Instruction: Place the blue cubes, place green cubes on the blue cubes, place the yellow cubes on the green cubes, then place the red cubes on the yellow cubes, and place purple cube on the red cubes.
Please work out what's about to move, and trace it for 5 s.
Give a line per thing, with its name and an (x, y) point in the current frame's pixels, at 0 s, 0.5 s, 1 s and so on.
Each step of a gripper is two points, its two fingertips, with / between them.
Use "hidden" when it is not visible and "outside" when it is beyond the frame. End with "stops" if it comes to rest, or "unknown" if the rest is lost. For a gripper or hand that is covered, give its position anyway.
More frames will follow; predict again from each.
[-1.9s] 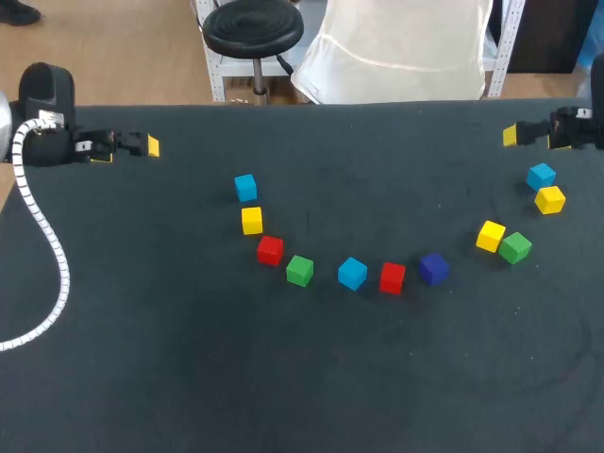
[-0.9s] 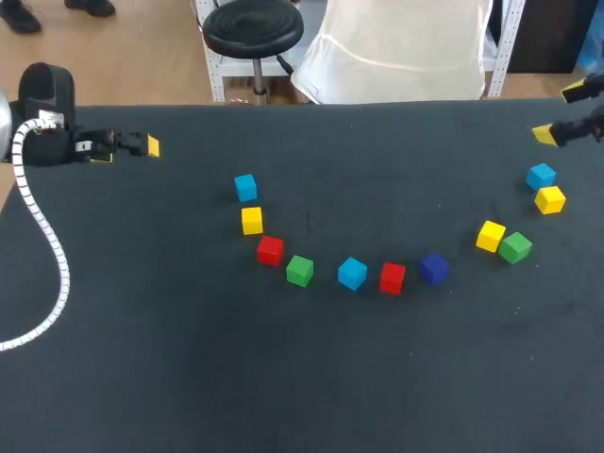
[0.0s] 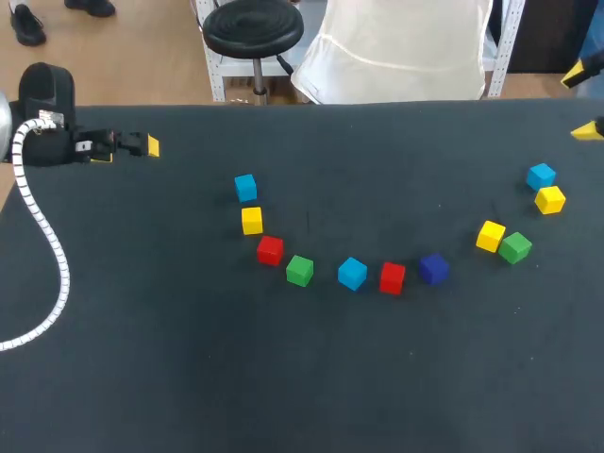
robot's left gripper: (110, 155)/(154, 150) (110, 155)/(154, 150) (110, 155)/(154, 150) (110, 155)/(154, 150) (110, 155)/(154, 150) (101, 138)/(143, 146) (76, 122)/(96, 153) (97, 120)/(90, 169) (161, 162)/(138, 210) (172, 167)/(149, 213) (195, 180)/(168, 226)
robot's right gripper: (574, 133)/(566, 85) (587, 136)/(564, 95) (601, 127)/(570, 95) outside/(579, 92) outside/(582, 97) outside/(586, 96) (602, 135)/(589, 94) stops

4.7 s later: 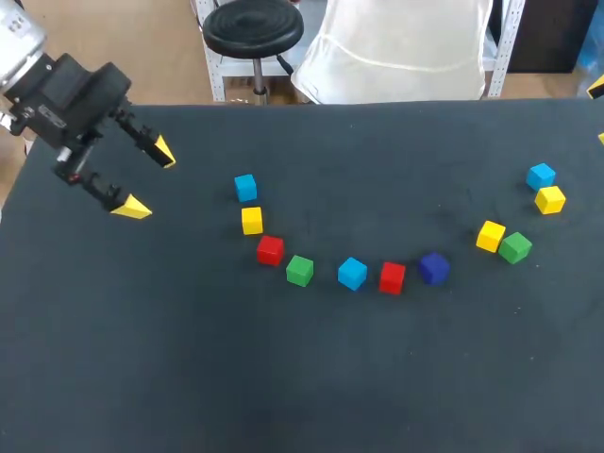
blue cube: (352, 274) (352, 274) (352, 274) (352, 274) (352, 274) (352, 274) (352, 274) (354, 269) (350, 253) (337, 236) (336, 232)
robot's left gripper: (169, 164)/(146, 211) (243, 198)/(213, 243) (319, 231)/(292, 272) (353, 247)/(326, 285) (369, 246)/(338, 283) (369, 248)/(341, 286) (362, 252)/(336, 286) (355, 262)/(345, 275) (346, 241)/(341, 255) (329, 227)/(329, 242) (328, 224)/(328, 238)

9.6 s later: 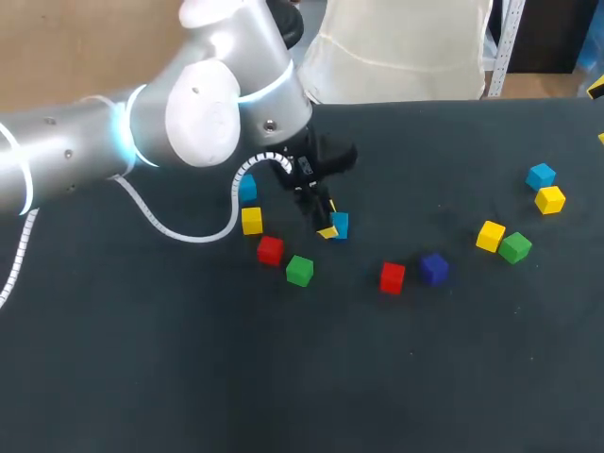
robot's left gripper: (332, 217)/(333, 234) (331, 217)/(331, 233) (329, 221)/(330, 235) (328, 216)/(329, 238) (310, 186)/(315, 220) (273, 163)/(282, 198) (243, 152)/(254, 185) (241, 158)/(251, 189) (229, 168)/(239, 197) (237, 179)/(241, 193) (239, 173)/(243, 195)

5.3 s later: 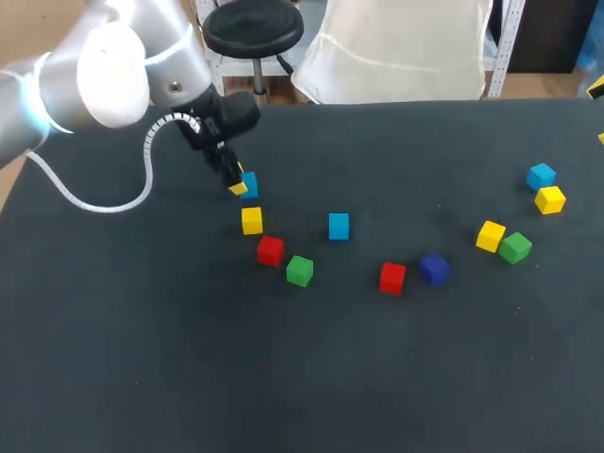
blue cube: (247, 185) (272, 192) (296, 200) (302, 212) (307, 223) stops
robot's left gripper: (240, 178)/(242, 190) (251, 177)/(252, 188) (290, 191)/(290, 202) (295, 206)/(295, 218) (301, 216)/(300, 229) stops

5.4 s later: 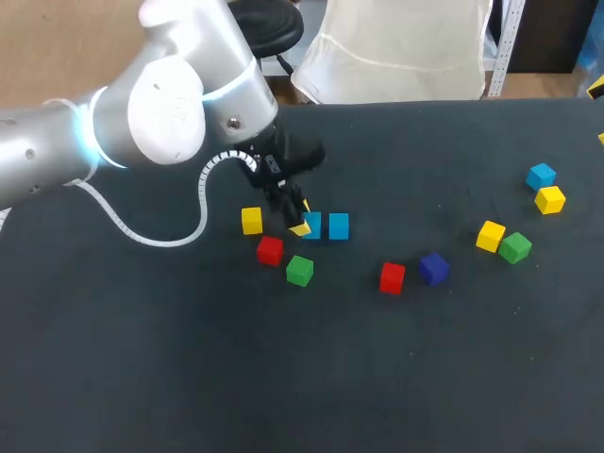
robot's left gripper: (306, 218)/(306, 231) (305, 201)/(304, 230) (267, 187)/(262, 219) (245, 191)/(236, 229) (220, 184)/(218, 224) stops
robot's right gripper: (602, 138)/(591, 95) (602, 138)/(591, 95) (602, 138)/(591, 95) (602, 138)/(591, 95) (602, 138)/(591, 95) (602, 139)/(589, 94) (602, 149)/(573, 103) (583, 166)/(553, 125) (579, 173)/(547, 134) (571, 182)/(540, 143) (560, 186)/(534, 152)

